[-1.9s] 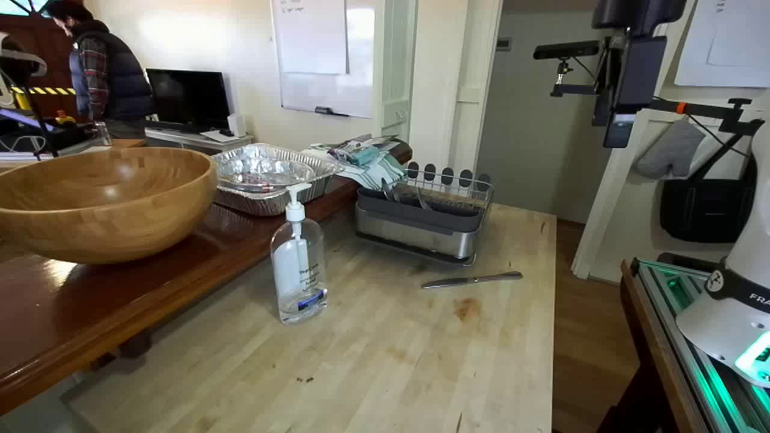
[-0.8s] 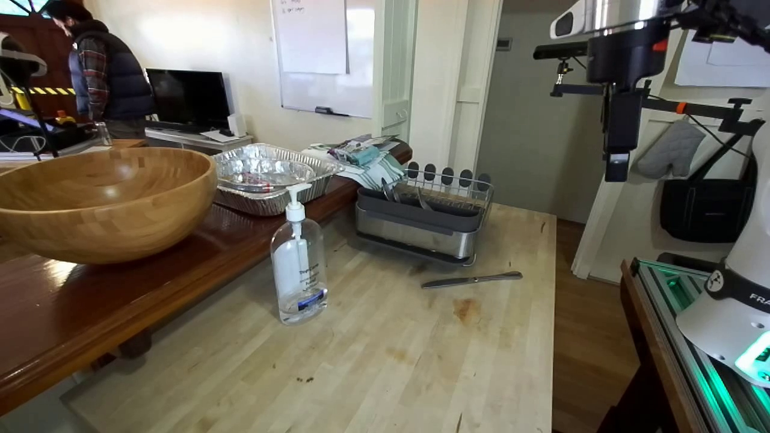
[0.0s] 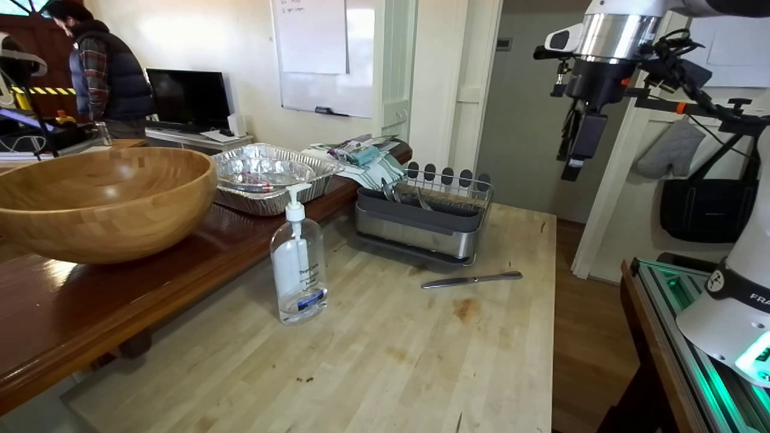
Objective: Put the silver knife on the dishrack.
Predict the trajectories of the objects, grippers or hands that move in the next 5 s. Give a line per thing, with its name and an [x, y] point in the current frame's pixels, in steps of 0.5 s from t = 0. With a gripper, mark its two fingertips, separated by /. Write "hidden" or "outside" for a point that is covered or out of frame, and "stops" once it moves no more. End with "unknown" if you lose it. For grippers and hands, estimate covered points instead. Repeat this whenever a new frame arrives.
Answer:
gripper: [560, 161]/[566, 180] [555, 159]/[561, 177] [555, 167]/[557, 183] [545, 188]/[544, 204] [528, 204]/[530, 221] [517, 220]/[523, 238] [514, 236]/[520, 256] [511, 235]/[517, 255] [497, 234]/[503, 256] [492, 249]/[500, 272] [488, 263]/[497, 287]

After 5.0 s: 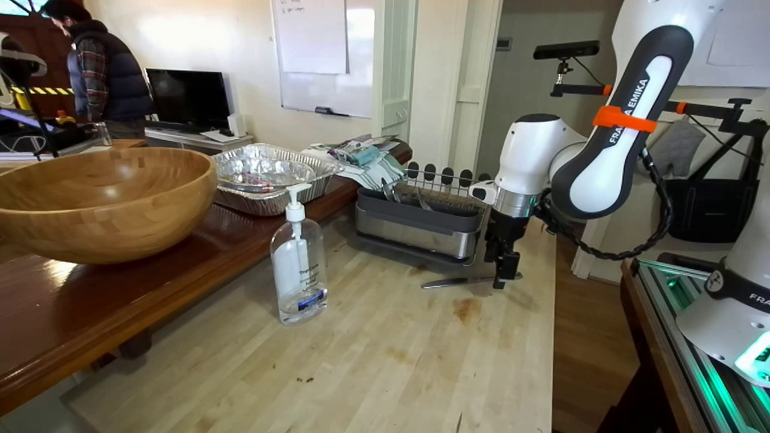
gripper: [488, 263]/[497, 287] [483, 272]/[493, 296] [482, 278]/[494, 302] [480, 281]/[494, 306] [472, 286]/[489, 311] [466, 283]/[485, 309] [456, 281]/[477, 307] [452, 285]/[467, 303] [451, 289]/[466, 306] [451, 291]/[456, 298] [451, 291]/[457, 298]

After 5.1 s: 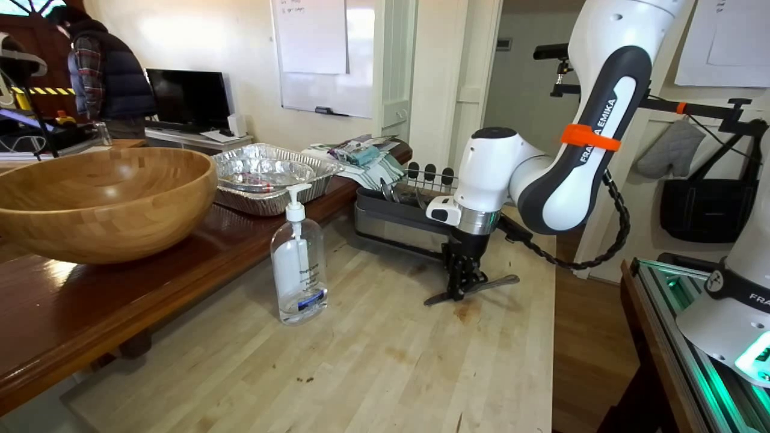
silver knife: [472, 289] [473, 286] [472, 278] [464, 268] [455, 265] [435, 253] [419, 234] [405, 210] [390, 191] [382, 177] [372, 162]
gripper: [451, 291]/[457, 298] [453, 288]/[459, 296] [450, 279]/[456, 286] [443, 267]/[449, 274] [432, 261]/[437, 268] [415, 246]/[420, 254] [400, 223]/[404, 231] [389, 198]/[392, 205] [378, 180]/[381, 187] [368, 165]/[371, 172] [361, 151]/[364, 157]

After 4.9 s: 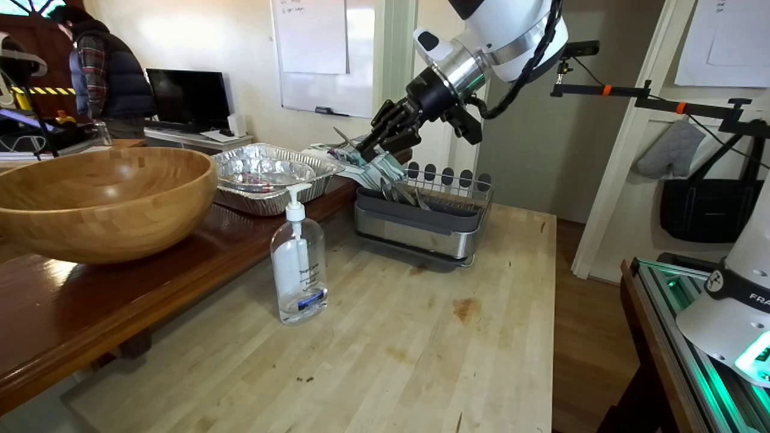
silver knife: [373, 165] [368, 144] [372, 135] [374, 130] [375, 127] [376, 127] [377, 127] [377, 127] [376, 126] stops
gripper: [361, 153]/[364, 159] [360, 137]/[363, 144] [361, 121]/[364, 128] [363, 114]/[367, 120] stops

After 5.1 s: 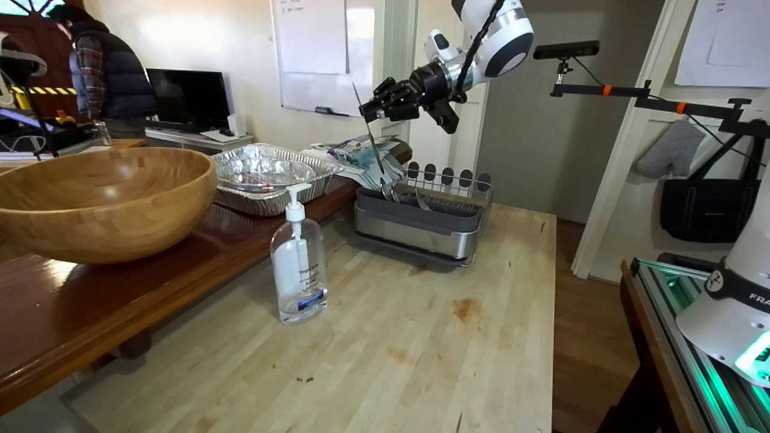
silver knife: [369, 130] [365, 134] [361, 138] [359, 142] [360, 149] [358, 156] [357, 165] [358, 171] [359, 174] [361, 178] [365, 183]
gripper: [361, 114]/[366, 120] [357, 118]/[361, 124] [354, 121]/[358, 127] [352, 128]/[357, 134] [353, 135]/[357, 140] [351, 140]/[355, 145] [351, 149]/[354, 154] [351, 156]/[355, 161] [352, 158]/[356, 162] [354, 163]/[358, 167] [357, 169]/[361, 173]

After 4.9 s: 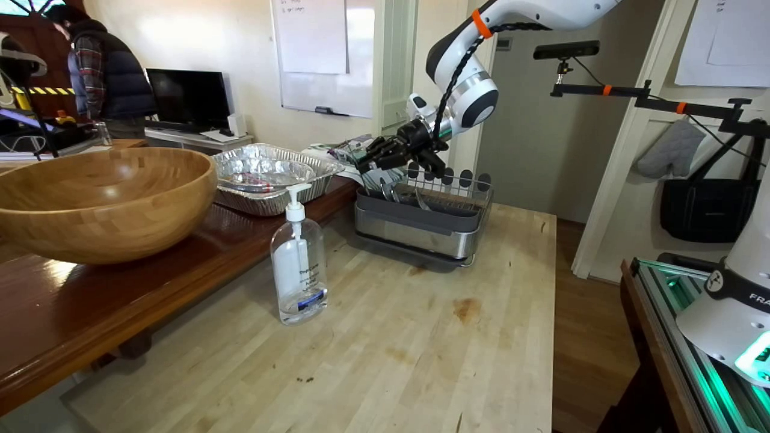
gripper: [357, 168]/[360, 172] [361, 175]/[365, 179] [361, 175]/[367, 180] [363, 168]/[376, 180] [364, 164]/[375, 177] [364, 153]/[366, 164] [371, 154]/[368, 161] [394, 161]/[391, 168] [413, 159]/[408, 165] [434, 159]/[429, 164] [457, 154]/[449, 157]

